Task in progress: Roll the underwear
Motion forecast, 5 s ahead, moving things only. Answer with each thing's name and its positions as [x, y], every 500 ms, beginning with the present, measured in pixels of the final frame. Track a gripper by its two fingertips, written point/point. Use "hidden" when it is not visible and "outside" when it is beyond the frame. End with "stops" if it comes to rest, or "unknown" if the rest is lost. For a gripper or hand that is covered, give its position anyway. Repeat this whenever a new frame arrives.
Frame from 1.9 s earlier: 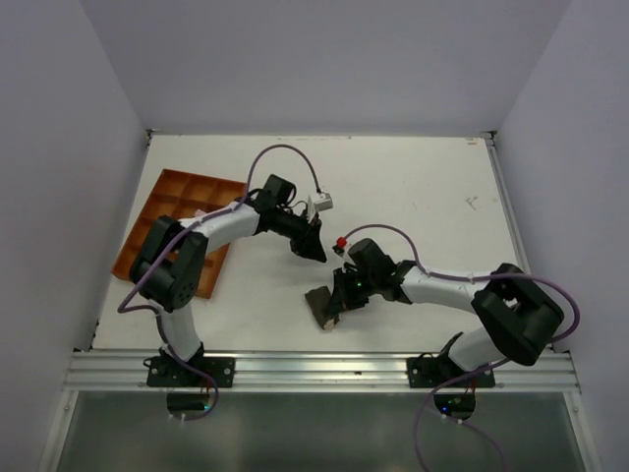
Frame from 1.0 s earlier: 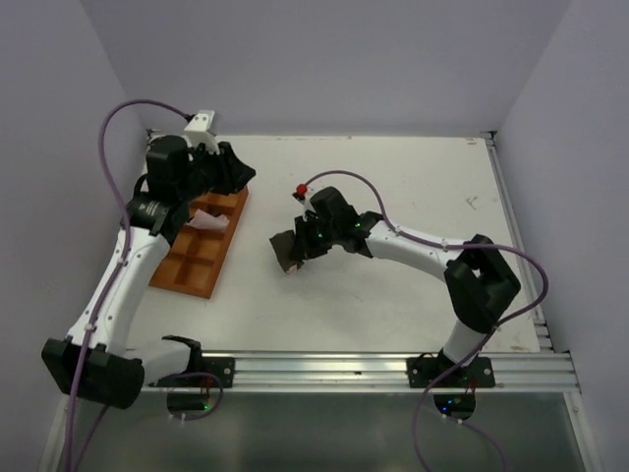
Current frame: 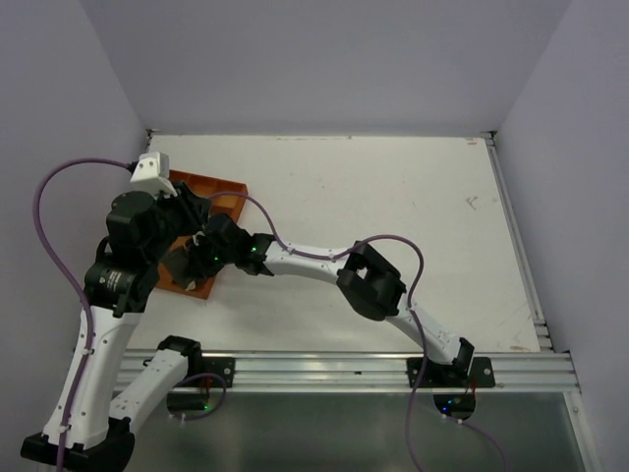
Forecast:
dark olive rolled underwear: [181, 267] [187, 267] [185, 265] [188, 263] [194, 261] [199, 261] stops
robot's left gripper: [196, 202]/[208, 200] [196, 197]/[209, 195] [208, 179]/[220, 176] [203, 176]/[213, 173] [187, 212]/[191, 211] [201, 246]/[201, 246] [198, 247]/[198, 247] [202, 249]/[202, 249] stops
robot's right gripper: [190, 272]/[190, 272] [196, 270]/[196, 270] [196, 272]/[201, 267] [199, 269]/[202, 267] [204, 265]/[206, 263] [208, 264]/[210, 262] [207, 266]/[212, 261] [212, 265]/[215, 263] [210, 269]/[214, 265] [223, 272]/[226, 269] [231, 275]/[231, 275]

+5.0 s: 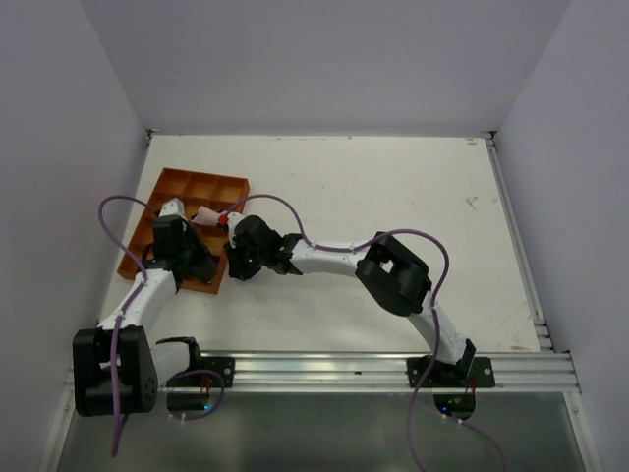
robot's left gripper: [205, 249]/[205, 249] [205, 249]/[205, 249] [206, 249]/[206, 249] [205, 248]/[205, 248] [203, 246]/[203, 246] [212, 250]/[212, 250] [211, 249]/[212, 249] [213, 249]/[215, 248] [214, 246]/[216, 245] [222, 214]/[251, 207] [286, 220]/[311, 227]
robot's right gripper: [231, 275]/[231, 275] [218, 272]/[218, 272] [212, 270]/[212, 270] [212, 267]/[212, 267] [213, 265]/[213, 265] [237, 280]/[239, 278] [233, 268]/[236, 265] [238, 269]/[241, 267] [241, 271]/[244, 268] [266, 261]/[275, 257] [334, 247]/[372, 241]

